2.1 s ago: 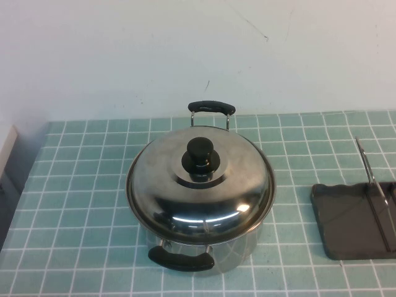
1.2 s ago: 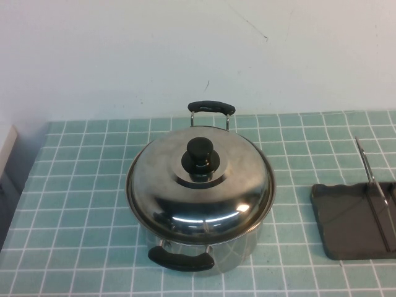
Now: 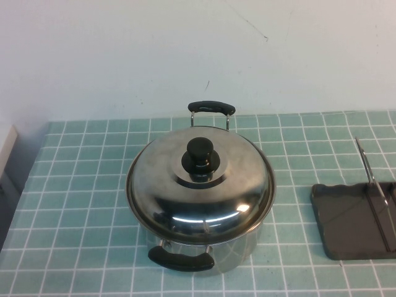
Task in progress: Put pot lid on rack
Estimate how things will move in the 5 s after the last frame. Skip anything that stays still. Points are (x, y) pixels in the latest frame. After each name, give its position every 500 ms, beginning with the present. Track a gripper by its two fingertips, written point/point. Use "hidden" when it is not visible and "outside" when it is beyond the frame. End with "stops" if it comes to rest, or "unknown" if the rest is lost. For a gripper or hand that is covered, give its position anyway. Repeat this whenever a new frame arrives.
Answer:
steel pot lid with black knob: (201, 184) (201, 184) (201, 184) (201, 184) (202, 183) (202, 183) (244, 128) (255, 139) (259, 141) (265, 147) (269, 146)
robot's left gripper: outside outside (15, 143)/(58, 150) (139, 111)/(175, 122) (197, 132)/(228, 144) (210, 140)/(228, 146) (208, 69)/(224, 67) (221, 78)/(234, 74) (226, 78)/(239, 76) (233, 81)/(247, 81) (237, 85)/(251, 86)
robot's right gripper: outside outside outside outside outside outside outside outside outside (358, 115)/(358, 130) (307, 110)/(309, 122)

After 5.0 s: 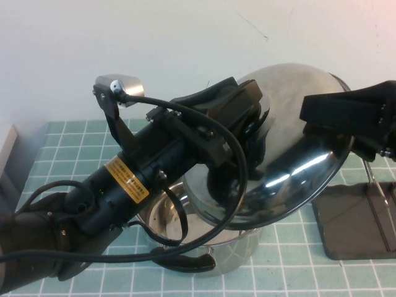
steel pot lid with black knob: (269, 146) (295, 120) (360, 121) (380, 139) (385, 153) (389, 165) (392, 172) stops
robot's left gripper: (237, 85)/(251, 86) (234, 92)/(256, 93) (200, 102)/(204, 104) (149, 145)/(150, 145) (145, 151)/(145, 151) (133, 138)/(134, 138) (75, 181)/(76, 181) (12, 250)/(13, 250) (21, 279)/(21, 279) (20, 282)/(20, 283) (20, 283)/(20, 283)
robot's right gripper: (307, 110)/(309, 122) (301, 119)/(301, 119) (368, 145)/(372, 141) (377, 160)/(382, 157) (376, 168)/(386, 163) outside outside outside outside outside outside

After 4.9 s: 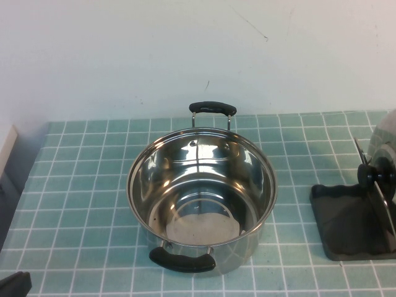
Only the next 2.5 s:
robot's left gripper: (20, 283)/(20, 283) (20, 283)/(20, 283) (20, 283)/(20, 283) (20, 283)/(20, 283) outside outside

